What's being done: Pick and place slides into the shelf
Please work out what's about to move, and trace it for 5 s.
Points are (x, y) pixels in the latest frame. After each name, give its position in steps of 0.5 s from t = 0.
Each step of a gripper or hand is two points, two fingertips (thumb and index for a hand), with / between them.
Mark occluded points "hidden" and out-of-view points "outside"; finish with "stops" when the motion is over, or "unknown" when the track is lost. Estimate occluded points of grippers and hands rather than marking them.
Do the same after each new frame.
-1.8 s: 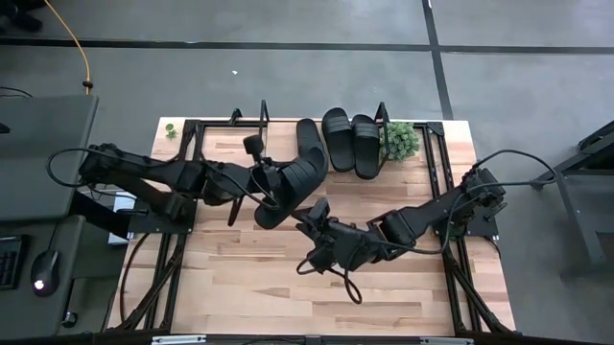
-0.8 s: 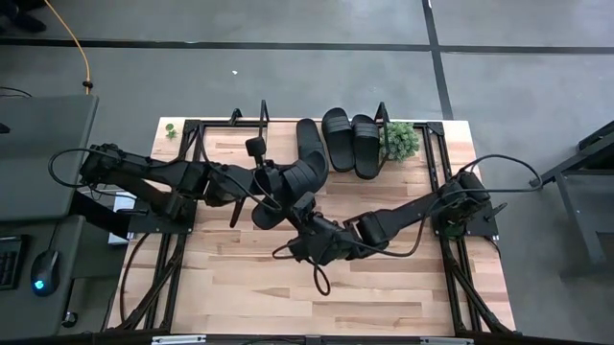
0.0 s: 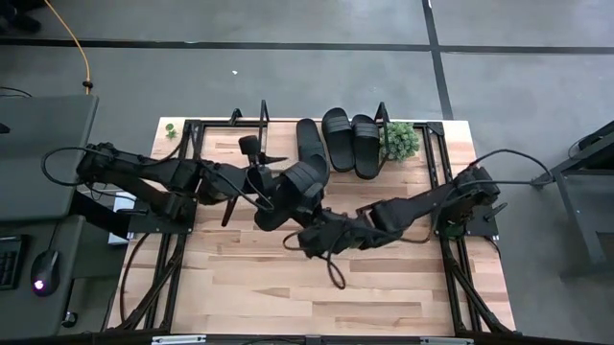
black slide sandal: (291, 193) (300, 179) (304, 167) (303, 167) (300, 172) (297, 176) (294, 180) stops
robot's left gripper: (287, 159)/(290, 172) (270, 168)/(274, 184) (262, 178)/(266, 193) (263, 180)/(267, 195) (266, 181)/(270, 196) (270, 183)/(273, 198) (277, 177)/(281, 192) (279, 179)/(282, 194) (280, 186)/(281, 190) stops
robot's right gripper: (289, 211)/(288, 210) (299, 193)/(299, 192) (303, 180)/(303, 178) (302, 175)/(302, 174) (298, 182)/(298, 181) (294, 187)/(294, 186) (294, 192)/(293, 190) (294, 192)/(293, 190) (293, 192)/(293, 189) (294, 193)/(293, 187) (297, 191)/(296, 177)

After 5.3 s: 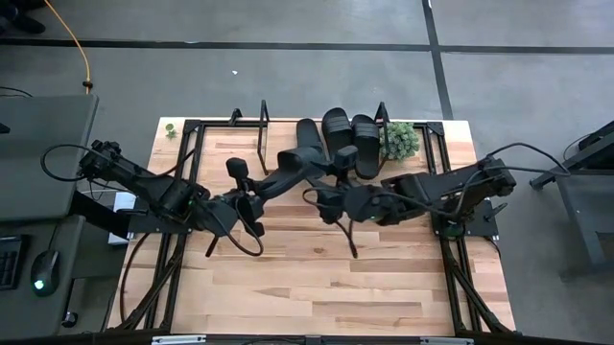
black slide sandal: (289, 174) (284, 169) (281, 170) (274, 168) (271, 165) (273, 162) (275, 161) (279, 159) (279, 163) (278, 172) (277, 181)
robot's left gripper: (276, 182)/(277, 186) (274, 178)/(275, 183) (276, 182)/(277, 186) (269, 181)/(270, 185) (266, 175)/(268, 178) (269, 172)/(271, 176) (276, 170)/(277, 174) (278, 166)/(279, 170) (279, 166)/(280, 170) (275, 170)/(275, 173) (269, 192)/(269, 195)
robot's right gripper: (308, 179)/(310, 162) (321, 186)/(324, 169) (330, 197)/(333, 180) (328, 202)/(331, 185) (328, 202)/(330, 185) (327, 210)/(327, 195) (325, 204)/(327, 188) (325, 204)/(326, 189) (325, 204)/(326, 189) (326, 200)/(328, 184) (315, 209)/(317, 192)

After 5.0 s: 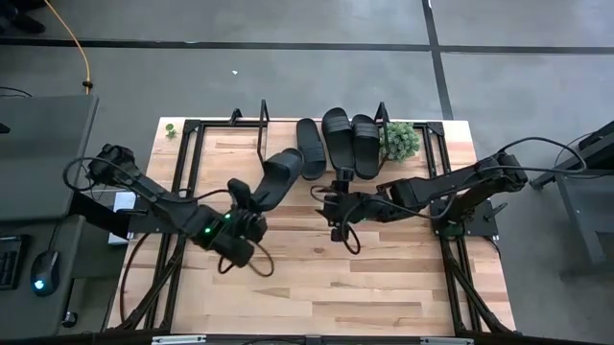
black slide sandal: (277, 181) (268, 198) (262, 219) (262, 230) (262, 235) (264, 238) (265, 232) (267, 215) (270, 206) (282, 182) (296, 149)
robot's left gripper: (269, 192)/(269, 195) (256, 208)/(257, 212) (248, 229)/(249, 233) (245, 238)/(246, 243) (245, 244)/(245, 248) (245, 246)/(246, 251) (245, 246)/(246, 251) (240, 226)/(241, 230) (240, 212)/(242, 216) (240, 206)/(244, 218) (237, 202)/(241, 214)
robot's right gripper: (315, 209)/(317, 192) (312, 219)/(310, 203) (308, 218)/(305, 201) (306, 221)/(302, 204) (303, 231)/(298, 214) (300, 236)/(295, 219) (298, 230)/(297, 229) (298, 204)/(298, 203) (302, 197)/(302, 196) (307, 189)/(307, 189) (321, 168)/(321, 167)

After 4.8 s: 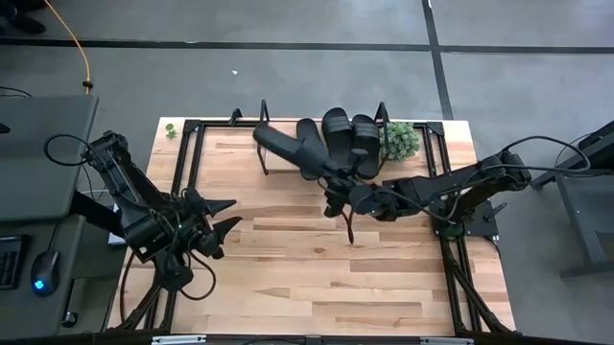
black slide sandal: (294, 151) (299, 145) (299, 141) (293, 141) stops
robot's left gripper: (237, 202)/(241, 215) (237, 202)/(241, 213) (237, 203)/(241, 213) (237, 203)/(241, 214) (237, 202)/(241, 213) (237, 202)/(241, 213) (237, 202)/(241, 213) (237, 202)/(241, 213) (237, 202)/(241, 213) (237, 203)/(241, 214) (246, 191)/(249, 202)
robot's right gripper: (318, 169)/(319, 169) (321, 166)/(321, 166) (320, 158)/(321, 158) (304, 161)/(305, 160) (304, 161)/(304, 160) (306, 153)/(306, 153) (303, 153)/(303, 153) (300, 153)/(300, 153) (295, 153)/(295, 153) (308, 150)/(308, 149) (306, 155)/(307, 155)

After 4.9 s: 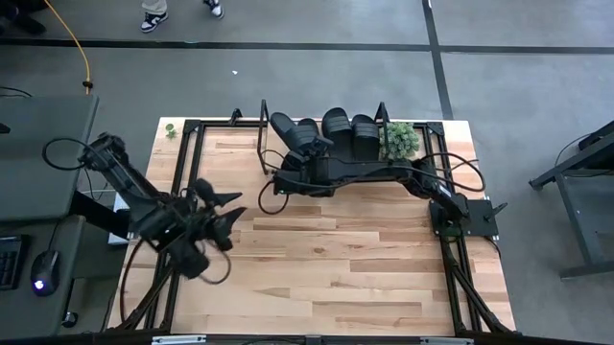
black slide sandal: (293, 140) (289, 144) (281, 155) (274, 167) (269, 175) (266, 179) (260, 184) (262, 182) (264, 181) (262, 178) (258, 176)
robot's left gripper: (242, 195)/(246, 206) (252, 186)/(255, 197) (259, 188)/(262, 201) (275, 191)/(276, 202) (280, 192)/(281, 203) (283, 195)/(283, 205) (287, 193)/(287, 203) (286, 193)/(286, 201) (285, 195)/(285, 197) (282, 192)/(282, 193) (278, 189)/(278, 190)
robot's right gripper: (307, 154)/(307, 154) (307, 161)/(307, 160) (299, 175)/(300, 175) (291, 187)/(291, 186) (289, 190)/(289, 189) (288, 193)/(288, 193) (282, 201)/(282, 200) (285, 198)/(285, 198) (285, 198)/(286, 195) (284, 202)/(288, 187) (307, 191)/(312, 176)

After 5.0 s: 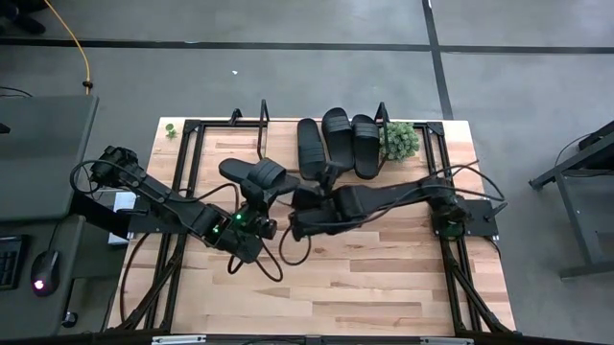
black slide sandal: (258, 176) (258, 192) (257, 208) (260, 209) (260, 203) (264, 190) (280, 180) (292, 150) (297, 136) (289, 143) (286, 141)
human hand: outside outside outside outside outside outside outside outside (221, 343)/(214, 327) (220, 340)/(211, 317) (217, 336)/(208, 313)
robot's left gripper: (278, 189)/(278, 190) (273, 212)/(273, 213) (268, 233)/(268, 234) (266, 242)/(266, 243) (262, 232)/(262, 232) (269, 220)/(268, 220) (286, 210)/(285, 210) (297, 181)/(296, 181) (296, 152)/(296, 153) (287, 159)/(287, 160) (284, 163)/(284, 164)
robot's right gripper: (307, 191)/(312, 176) (313, 184)/(318, 167) (299, 212)/(298, 194) (302, 221)/(300, 203) (305, 218)/(303, 200) (305, 218)/(303, 200) (306, 217)/(304, 199) (311, 218)/(309, 200) (312, 214)/(310, 196) (310, 206)/(309, 187) (306, 207)/(305, 189)

